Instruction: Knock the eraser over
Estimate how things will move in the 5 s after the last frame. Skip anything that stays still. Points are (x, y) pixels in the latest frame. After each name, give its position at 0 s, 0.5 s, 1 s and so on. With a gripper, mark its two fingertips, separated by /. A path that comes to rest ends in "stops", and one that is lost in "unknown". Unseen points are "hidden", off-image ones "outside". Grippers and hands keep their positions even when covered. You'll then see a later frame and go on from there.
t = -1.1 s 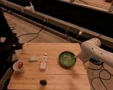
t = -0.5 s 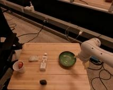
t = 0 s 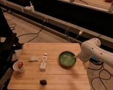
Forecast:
black eraser: (43, 82) (43, 82) (43, 82) (43, 82) (43, 82) (43, 82) (43, 82) (43, 82) (43, 82) (43, 82) (36, 86)
robot's right gripper: (85, 68)/(75, 58) (85, 68)/(75, 58) (82, 65)/(77, 61) (79, 67)/(78, 67) (73, 74)/(73, 73) (65, 81)/(64, 81) (63, 83)/(62, 82) (60, 84)/(59, 84) (55, 86)/(54, 85) (50, 84)/(49, 84) (41, 82)/(40, 82)

